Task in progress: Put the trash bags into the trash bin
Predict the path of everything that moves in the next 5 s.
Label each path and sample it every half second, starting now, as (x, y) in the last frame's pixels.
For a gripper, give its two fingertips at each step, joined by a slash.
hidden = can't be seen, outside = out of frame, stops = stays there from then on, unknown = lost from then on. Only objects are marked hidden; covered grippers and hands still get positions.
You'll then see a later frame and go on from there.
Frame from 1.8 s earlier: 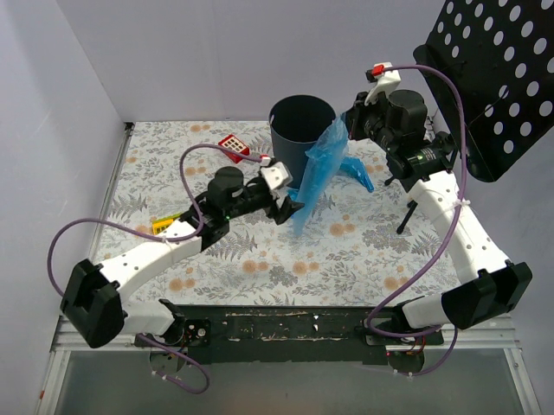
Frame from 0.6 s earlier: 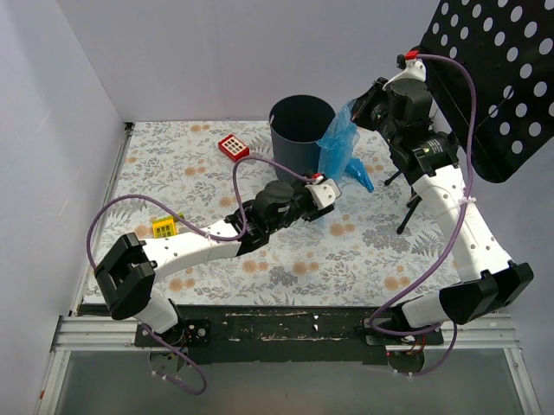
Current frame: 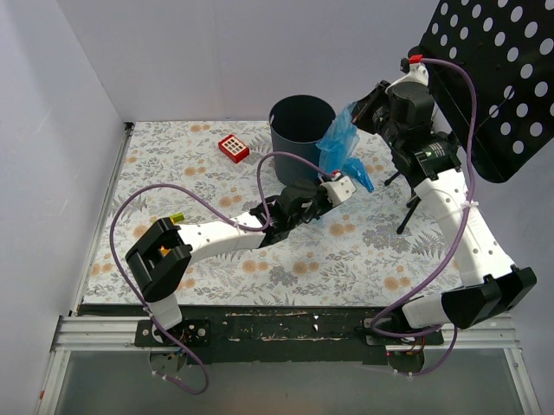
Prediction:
unfolded blue trash bag: (336, 158) (301, 168) (268, 178) (241, 120) (258, 140) (280, 234) (241, 156) (249, 146) (281, 244) (281, 252) (280, 211)
robot's left gripper: (329, 187)/(335, 195) (288, 160)/(290, 161) (223, 153)/(225, 154) (207, 133)/(209, 134) (180, 81)/(183, 84) (244, 259)/(244, 261) (187, 117)/(189, 118) (153, 41)/(157, 44) (245, 253)/(245, 256) (231, 224)/(232, 227) (217, 185)/(242, 203)
robot's right gripper: (352, 105)/(352, 105) (356, 129)/(356, 129) (321, 158)/(321, 158) (286, 99)/(286, 99) (283, 103)/(283, 103) (303, 265)/(303, 265) (276, 101)/(276, 101) (262, 65)/(262, 65) (306, 266)/(306, 266) (306, 225)/(306, 225) (295, 139)/(295, 139)

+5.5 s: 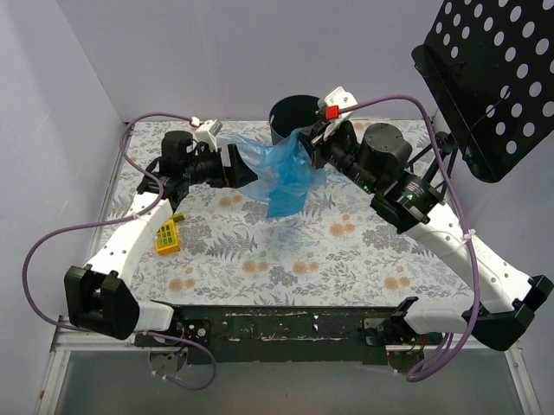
unfolded blue trash bag: (279, 172) (273, 170) (273, 180) (243, 171) (242, 209) (269, 280) (231, 141) (231, 120) (277, 225) (276, 235) (252, 181)
robot's left gripper: (235, 175)/(257, 175) (217, 161)/(239, 156) (221, 171)/(231, 169) (220, 175)/(222, 174) (161, 6)/(164, 7) (240, 282)/(239, 284) (220, 149)/(222, 150) (208, 29)/(211, 31) (265, 258)/(265, 260) (244, 242)/(245, 243) (212, 114)/(215, 115)
robot's right gripper: (295, 130)/(295, 130) (300, 127)/(300, 127) (306, 131)/(306, 131) (297, 174)/(297, 174) (279, 16)/(279, 16) (325, 282)/(325, 282) (297, 128)/(297, 128) (251, 58)/(251, 58) (314, 271)/(314, 271) (316, 248)/(316, 248) (278, 86)/(278, 86)

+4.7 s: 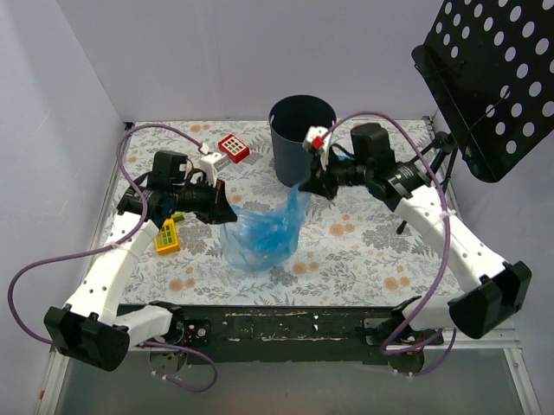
unfolded blue trash bag: (264, 233) (242, 136) (236, 104) (249, 149) (262, 192) (259, 203) (252, 185) (250, 182) (248, 179) (249, 163) (273, 160)
robot's left gripper: (236, 217)/(237, 217) outside (257, 268)/(256, 271) (233, 205)/(235, 207) (217, 168)/(220, 169) (231, 170)/(232, 172) (219, 155)/(220, 157) (224, 151)/(226, 154) (221, 153)/(223, 156) (176, 121)/(210, 129) (241, 162)/(251, 161)
robot's right gripper: (298, 188)/(298, 188) (273, 0)/(273, 0) (315, 276)/(315, 276) (321, 186)/(321, 186) (320, 185)/(323, 181) (290, 179)/(295, 162) (313, 200)/(320, 180) (266, 186)/(269, 162) (246, 165)/(246, 165) (265, 134)/(265, 134) (272, 129)/(272, 129)

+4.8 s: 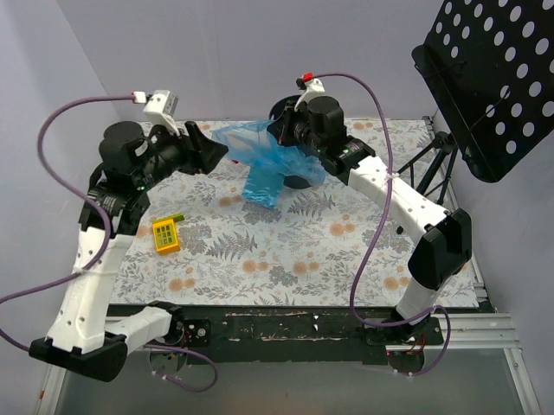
unfolded blue trash bag: (270, 160) (278, 161) (282, 163) (271, 158) (256, 178) (237, 104) (264, 195) (284, 242) (267, 209) (240, 161) (251, 185)
robot's left gripper: (210, 143)/(228, 146) (248, 160)/(261, 154) (257, 165)/(267, 158) (241, 169)/(243, 169) (207, 195)/(209, 196) (197, 70)/(199, 71) (227, 122)/(229, 125) (253, 233)/(253, 236) (207, 213)/(209, 214) (172, 45)/(174, 45) (252, 227)/(252, 230)
robot's right gripper: (270, 127)/(270, 127) (275, 129)/(275, 129) (275, 131)/(275, 131) (286, 133)/(286, 133) (295, 171)/(295, 171) (268, 68)/(268, 68) (298, 98)/(298, 98) (314, 236)/(314, 236) (292, 168)/(292, 168) (267, 47)/(267, 47) (296, 204)/(296, 204)

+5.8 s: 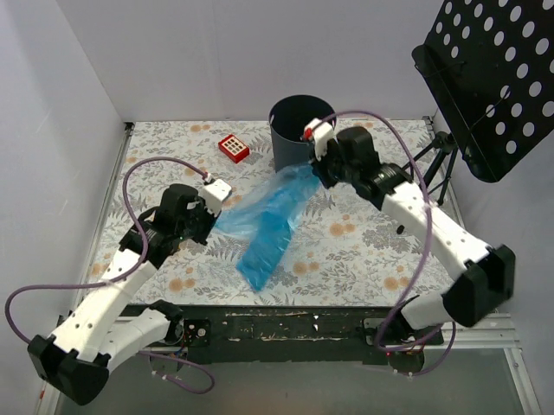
unfolded blue trash bag: (268, 221) (247, 64) (260, 186) (281, 233) (291, 195) (300, 170) (293, 175) (285, 171) (260, 157) (230, 126) (228, 110)
robot's left gripper: (211, 224)/(213, 225) (186, 16)/(189, 16) (228, 275)/(228, 277) (227, 223)/(228, 225) (217, 183)/(236, 211) (279, 165)/(293, 189) (279, 151)/(290, 162) (272, 166)/(274, 168) (233, 136)/(235, 137) (211, 81)/(213, 82) (208, 62)/(210, 62)
robot's right gripper: (312, 171)/(312, 171) (263, 16)/(263, 16) (318, 273)/(318, 273) (314, 191)/(314, 191) (309, 137)/(309, 137) (297, 124)/(297, 124) (297, 127)/(297, 127) (304, 117)/(312, 113) (331, 137)/(346, 128) (281, 200)/(293, 188) (254, 147)/(267, 137)

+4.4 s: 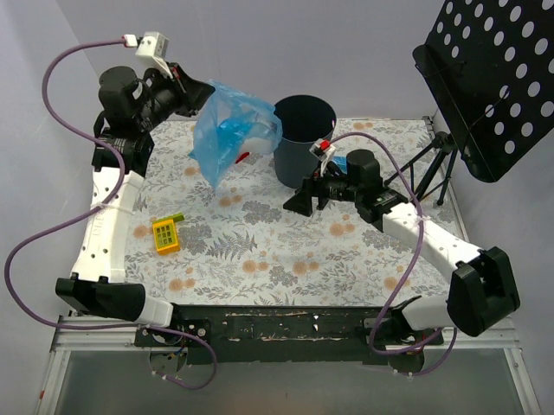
unfolded blue trash bag: (233, 131) (224, 112) (238, 110) (244, 138) (253, 185) (242, 90) (254, 111) (267, 135) (281, 159) (251, 93) (263, 195)
dark grey trash bin: (304, 140) (303, 140) (302, 140) (302, 140) (302, 140) (302, 140) (302, 140) (302, 140) (302, 140) (301, 141) (312, 159)
robot's left gripper: (213, 86)/(215, 87) (209, 64)/(211, 64) (199, 55)/(201, 55) (182, 104)/(184, 105) (216, 176)/(217, 177) (200, 63)/(202, 64) (247, 150)/(248, 153) (234, 285)/(233, 287) (256, 135)/(257, 137) outside (200, 209)/(201, 212)
robot's right gripper: (284, 204)/(295, 191) (257, 149)/(270, 139) (256, 118)/(271, 113) (291, 146)/(291, 146) (297, 183)/(297, 183) (278, 72)/(278, 72) (284, 135)/(284, 135) (337, 268)/(337, 268) (292, 119)/(292, 119) outside (292, 179)/(292, 179)

